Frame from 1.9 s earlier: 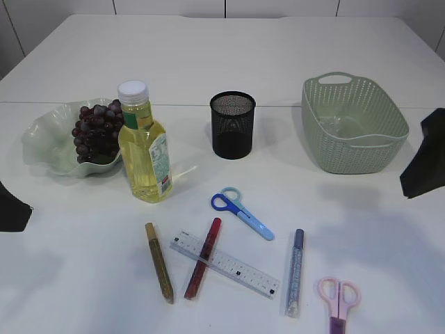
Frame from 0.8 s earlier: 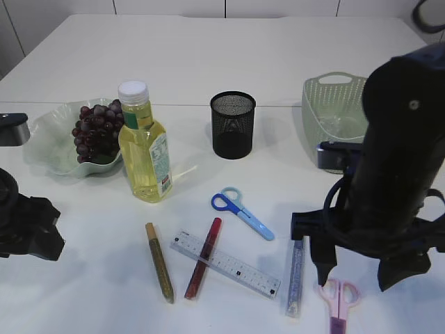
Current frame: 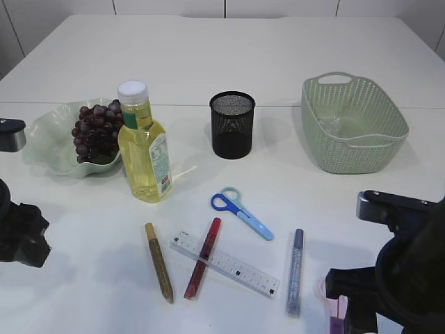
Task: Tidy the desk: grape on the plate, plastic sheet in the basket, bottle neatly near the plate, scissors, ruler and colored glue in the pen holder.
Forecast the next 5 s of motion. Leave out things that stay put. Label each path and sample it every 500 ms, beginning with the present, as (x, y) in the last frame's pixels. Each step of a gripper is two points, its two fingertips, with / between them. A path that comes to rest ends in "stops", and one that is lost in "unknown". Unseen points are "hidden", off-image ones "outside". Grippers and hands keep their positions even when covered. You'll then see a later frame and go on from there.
pink scissors: (339, 312) (339, 312) (339, 312) (339, 312) (339, 312) (339, 312) (339, 312) (339, 312) (339, 312) (329, 311) (329, 311)
robot's right gripper: outside (350, 303)/(400, 323) (333, 302)/(381, 313) (321, 311)/(367, 320) (316, 312)/(362, 320) (314, 313)/(359, 322) (315, 318)/(359, 326) (313, 317)/(357, 325) (313, 317)/(354, 324) (321, 318)/(341, 322) (322, 318)/(340, 322)

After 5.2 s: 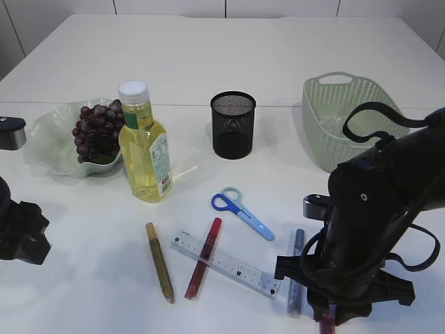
pink scissors: (329, 311) (332, 307) (311, 273) (281, 211) (261, 145) (241, 80) (232, 54) (231, 64) (238, 106) (237, 117) (236, 117)
robot's left gripper: (2, 248)/(41, 255) (2, 248)/(41, 255) (2, 248)/(41, 255) outside/(34, 266) outside/(30, 281) outside/(18, 298) outside/(19, 299) outside/(19, 300) outside/(20, 300) outside/(21, 300) outside/(34, 288)
robot's right gripper: (322, 318)/(340, 322) (327, 320)/(345, 323) (296, 276)/(313, 280) (275, 168)/(289, 174) (260, 74)/(271, 80) (233, 48)/(243, 50) (229, 49)/(237, 47) (229, 63)/(237, 60) (224, 64)/(239, 59) (226, 52)/(242, 51) (251, 88)/(270, 87)

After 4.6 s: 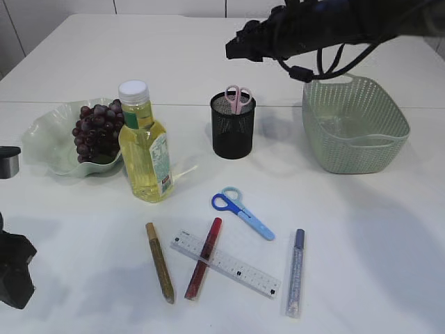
blue scissors: (241, 212) (241, 212) (241, 212) (241, 212) (241, 212) (241, 212) (241, 212) (242, 210) (244, 196) (246, 183) (244, 138)
robot's left gripper: outside/(24, 299) outside/(34, 287) (1, 269)/(41, 273) (3, 261)/(43, 267) outside/(37, 265) outside/(39, 263) (1, 254)/(40, 261) stops
robot's right gripper: (232, 51)/(249, 50) (249, 113)/(268, 108) (253, 156)/(272, 147) (238, 187)/(255, 176) (237, 197)/(256, 185) (236, 208)/(255, 194) (235, 212)/(254, 198) (235, 218)/(253, 204) (240, 215)/(248, 208) (235, 216)/(244, 211) (242, 130)/(250, 131)

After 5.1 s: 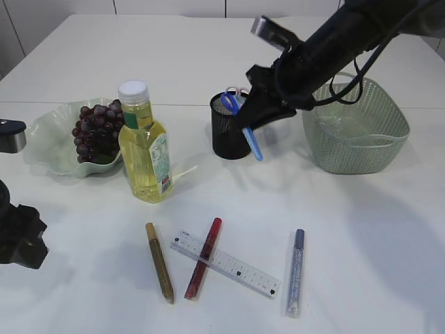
blue scissors: (242, 124) (238, 56) (232, 40) (229, 45) (229, 68) (230, 122) (229, 123) (229, 123) hidden hidden hidden
robot's left gripper: outside/(39, 259) outside/(38, 259) outside/(38, 260) outside/(38, 260) outside/(38, 259) outside/(38, 259) outside/(31, 270) outside/(30, 275) outside/(38, 256) outside/(4, 239) outside/(4, 242)
robot's right gripper: (239, 110)/(247, 113) (236, 48)/(241, 50) (230, 40)/(235, 41) (228, 48)/(233, 45) (227, 69)/(232, 66) (224, 76)/(232, 70) (243, 52)/(255, 52) (233, 108)/(249, 102) (187, 165)/(210, 152) (176, 214)/(198, 196) (175, 238)/(197, 212)

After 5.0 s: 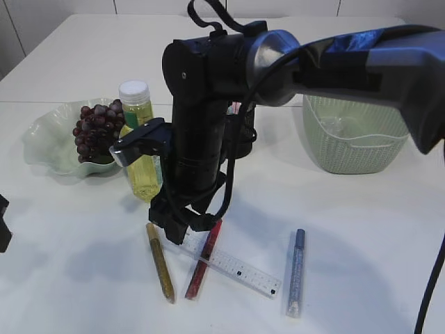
clear plastic ruler: (225, 264) (225, 264) (226, 265) (226, 265) (227, 265) (229, 241) (243, 160) (243, 83) (233, 55) (235, 59) (236, 72)
robot's right gripper: (175, 238)/(197, 212) (174, 244)/(195, 218) (176, 249)/(196, 222) (179, 258)/(197, 233) (183, 253)/(193, 238) (181, 229)/(192, 215) (211, 117)/(225, 115) (224, 5)/(235, 12) (223, 1)/(234, 1) (227, 11)/(238, 6) (227, 12)/(238, 8)

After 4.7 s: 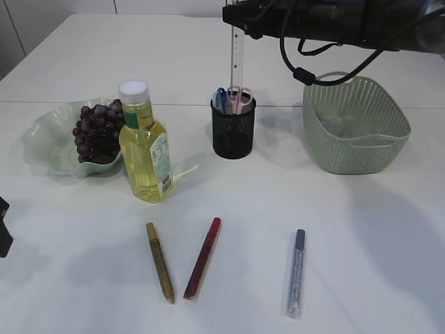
clear plastic ruler: (237, 61) (236, 82) (234, 103) (233, 111) stops
robot's left gripper: outside/(5, 247) outside/(5, 247) outside/(6, 248) outside/(5, 248) outside/(8, 243) outside/(9, 239) stops
robot's right gripper: (227, 11)/(238, 6) (227, 27)/(237, 22) (224, 54)/(235, 49) (224, 55)/(239, 51) (265, 51)/(287, 53) (280, 108)/(309, 103) (303, 236)/(337, 234) (276, 239)/(310, 243) (288, 251)/(321, 255) (285, 255)/(317, 261) (285, 258)/(310, 263)

